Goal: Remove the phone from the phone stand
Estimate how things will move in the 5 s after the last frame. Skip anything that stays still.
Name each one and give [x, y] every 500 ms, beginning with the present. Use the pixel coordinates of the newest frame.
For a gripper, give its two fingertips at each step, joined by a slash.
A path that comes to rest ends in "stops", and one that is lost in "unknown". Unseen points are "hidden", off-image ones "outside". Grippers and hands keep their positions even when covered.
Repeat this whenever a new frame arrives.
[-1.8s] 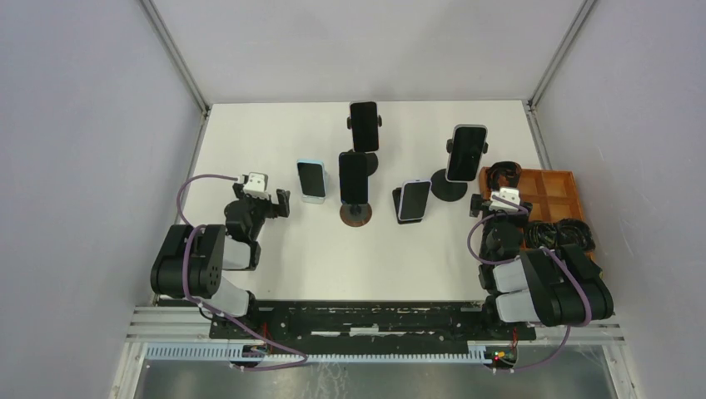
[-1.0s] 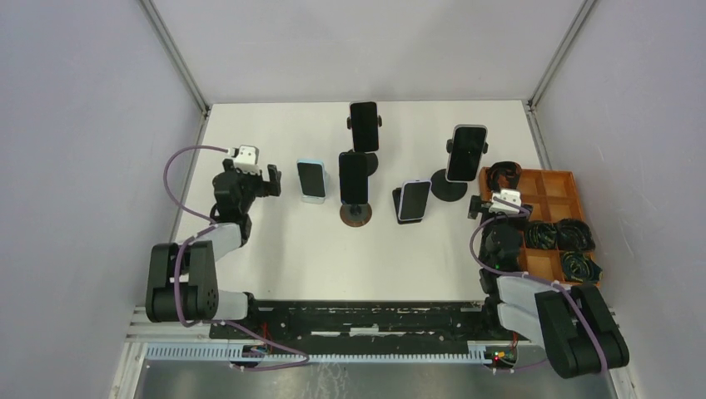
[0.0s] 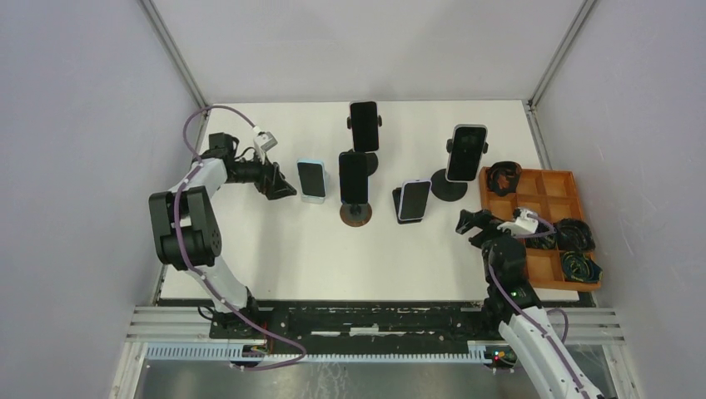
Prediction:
phone in light blue case: [311, 179] [311, 179] [311, 179] [313, 172] [302, 179] [301, 190] [306, 196] [308, 193] [334, 184] [320, 198] [306, 196]
silver folding phone stand: [313, 186] [313, 186] [313, 186] [314, 182] [301, 188] [300, 201] [306, 207] [308, 205] [332, 198] [319, 214] [305, 212]
robot's left gripper: [286, 178]/[297, 192] [298, 177]/[306, 190] [307, 182]/[314, 193] [313, 182]/[313, 184] [299, 190]/[301, 193] [300, 203]/[301, 206] [307, 209]/[307, 212] [308, 193]/[310, 210] [295, 168]/[299, 191] [291, 168]/[294, 202] [298, 177]/[299, 213]
robot's right gripper: [462, 211]/[487, 223] [423, 235]/[449, 234] [384, 239]/[408, 225] [370, 230]/[389, 212] [356, 234]/[370, 218] [321, 229]/[332, 212] [311, 219]/[317, 207] [311, 214]/[312, 211] [336, 205]/[337, 202] [324, 221]/[322, 218] [307, 219]/[305, 216]

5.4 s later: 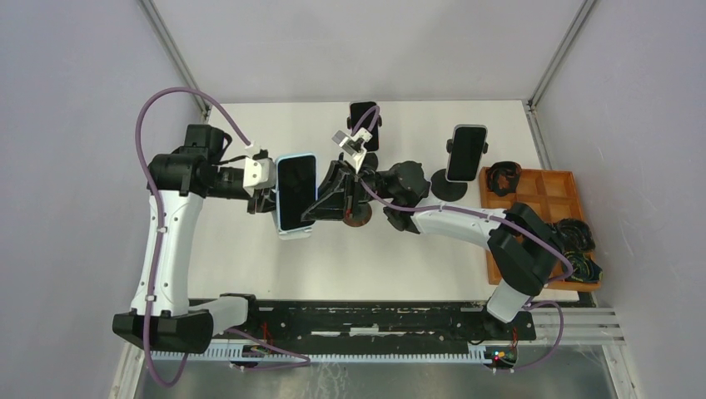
phone in light blue case: [296, 193] [304, 189] [314, 193] [323, 197] [342, 208] [301, 257] [294, 255] stops
silver folding phone stand: [295, 209] [292, 209] [290, 209] [290, 205] [291, 189] [288, 175] [284, 179] [283, 188] [283, 195] [282, 193] [288, 213]
robot's left gripper: [301, 190]/[301, 203] [301, 194]/[301, 199] [300, 194]/[299, 199] [301, 193]/[300, 198] [298, 176]/[298, 181] [292, 163]/[293, 168] [290, 170]/[290, 175] [290, 176]/[290, 181] [291, 180]/[291, 185] [290, 177]/[290, 182] [300, 202]/[300, 207]
robot's right gripper: [300, 217]/[298, 213] [302, 205]/[300, 199] [310, 193]/[308, 186] [324, 177]/[324, 175] [339, 191]/[340, 189] [291, 248]/[293, 247] [276, 241]/[281, 236] [280, 240]/[297, 226] [282, 227]/[298, 210] [317, 256]/[328, 238] [317, 229]/[316, 212]

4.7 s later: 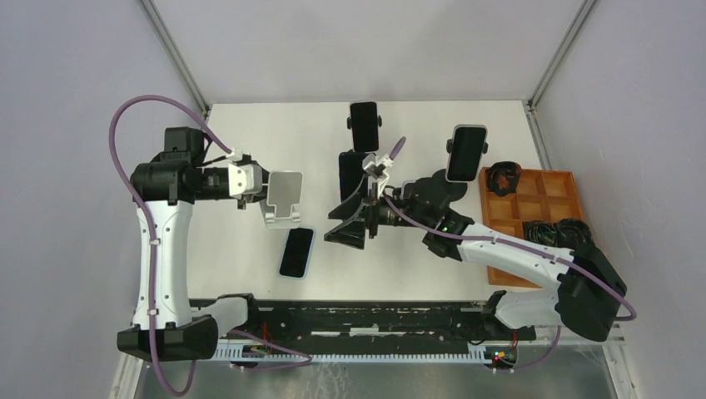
silver folding phone stand: [282, 199] [292, 224] [293, 230] [311, 222] [305, 216] [303, 207] [293, 183] [293, 167] [292, 169] stops
robot's left gripper: [291, 183]/[291, 188] [302, 207]/[302, 211] [302, 210]/[301, 217] [297, 206]/[296, 227] [297, 210]/[297, 218] [297, 211]/[297, 211] [283, 184]/[283, 184] [290, 166]/[290, 166] [287, 168]/[287, 168] [283, 160]/[286, 169] [266, 142]/[273, 163]
robot's right gripper: [324, 237]/[328, 217] [308, 230]/[306, 217] [298, 230]/[298, 230] [316, 218]/[316, 218] [309, 216]/[309, 216] [305, 220]/[307, 207] [336, 224]/[345, 198] [356, 239]/[371, 217] [347, 212]/[369, 195] [346, 198]/[369, 184] [348, 197]/[370, 183]

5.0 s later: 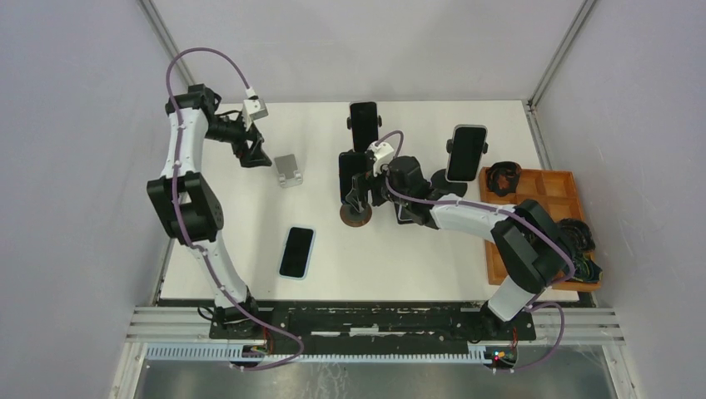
black phone: [353, 177] [348, 178] [346, 183] [340, 182] [330, 184] [324, 181] [324, 176] [324, 172] [335, 177] [340, 178] [345, 177]
grey phone stand with round wooden base: [355, 199] [353, 200] [352, 204] [336, 207] [320, 212] [313, 211] [313, 207] [314, 204] [312, 205] [311, 203] [310, 199]
robot's left gripper: [265, 142]/[272, 163] [271, 175]/[278, 192] [293, 190]/[296, 209] [294, 186]/[297, 207] [310, 187]/[309, 214] [316, 194]/[313, 218] [316, 208]/[315, 214] [316, 209]/[316, 209] [316, 210]/[316, 210] [316, 207]/[316, 207] [314, 200]/[314, 200]
robot's right gripper: [347, 197]/[370, 184] [342, 190]/[354, 182] [342, 191]/[344, 189] [335, 195]/[336, 194] [324, 197]/[324, 195] [316, 193]/[315, 191] [316, 188]/[315, 186] [317, 183]/[316, 182] [322, 185]/[321, 181] [335, 175]/[335, 171] [340, 172]/[340, 170]

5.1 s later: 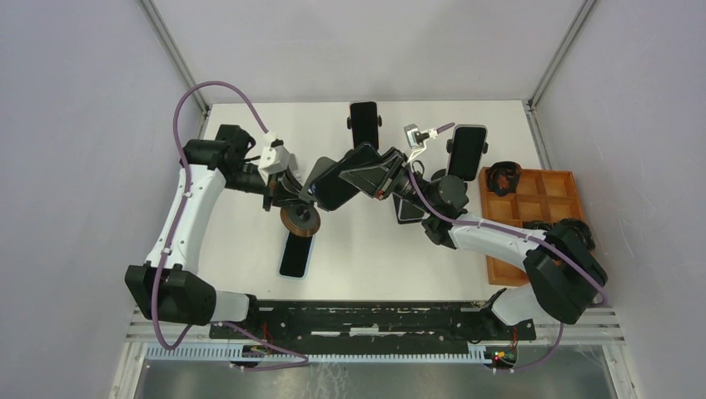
black phone: [345, 176] [350, 181] [356, 200] [339, 238] [332, 253] [331, 258] [330, 260] [323, 261] stops
grey phone stand with round wooden base: [310, 198] [310, 194] [294, 172] [292, 169] [292, 172] [292, 173] [292, 173] [294, 174] [301, 183] [313, 201] [323, 213]
robot's left gripper: [314, 200]/[314, 200] [311, 197]/[311, 197] [296, 178]/[296, 178] [295, 174]/[295, 174] [294, 176]/[294, 176] [295, 177]/[295, 177] [295, 177]/[295, 177] [295, 177]/[295, 177] [306, 188]/[306, 188] [312, 188]/[310, 209] [311, 182]/[309, 210]
robot's right gripper: [341, 172]/[341, 169] [343, 170]/[343, 168] [350, 174]/[351, 173] [324, 242]/[325, 241] [316, 250]/[318, 250] [317, 233]/[341, 230] [333, 250]/[355, 244] [320, 257]/[336, 252] [332, 182]/[340, 171] [320, 177]/[320, 177] [320, 191]/[320, 191]

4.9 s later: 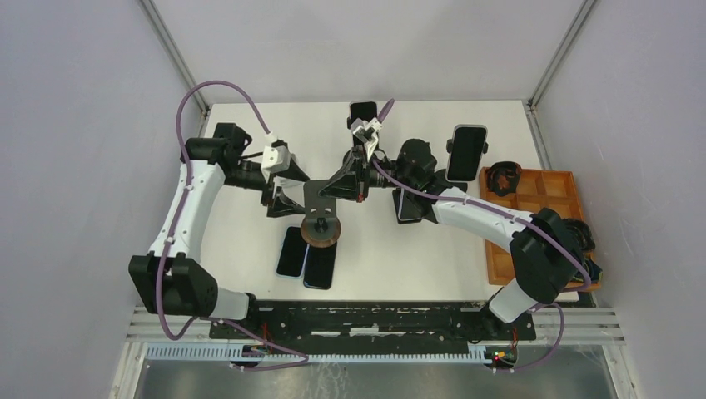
grey phone stand with round wooden base: [321, 215] [333, 206] [333, 204] [328, 199] [328, 194] stops
robot's left gripper: [311, 182]/[308, 212] [315, 186]/[312, 214] [322, 192]/[322, 196] [324, 191]/[324, 191] [327, 182]/[327, 182] [329, 173]/[329, 182] [323, 150]/[326, 174] [315, 174]/[317, 198] [313, 182]/[317, 203] [311, 189]/[315, 211] [310, 193]/[313, 214]
robot's right gripper: [319, 190]/[319, 190] [327, 187]/[327, 187] [320, 191]/[320, 191] [323, 198]/[338, 177] [338, 209]/[360, 194] [362, 184]/[391, 169] [387, 208]/[415, 194] [385, 223]/[408, 209] [390, 214]/[414, 201] [410, 199]/[436, 190] [404, 211]/[425, 200]

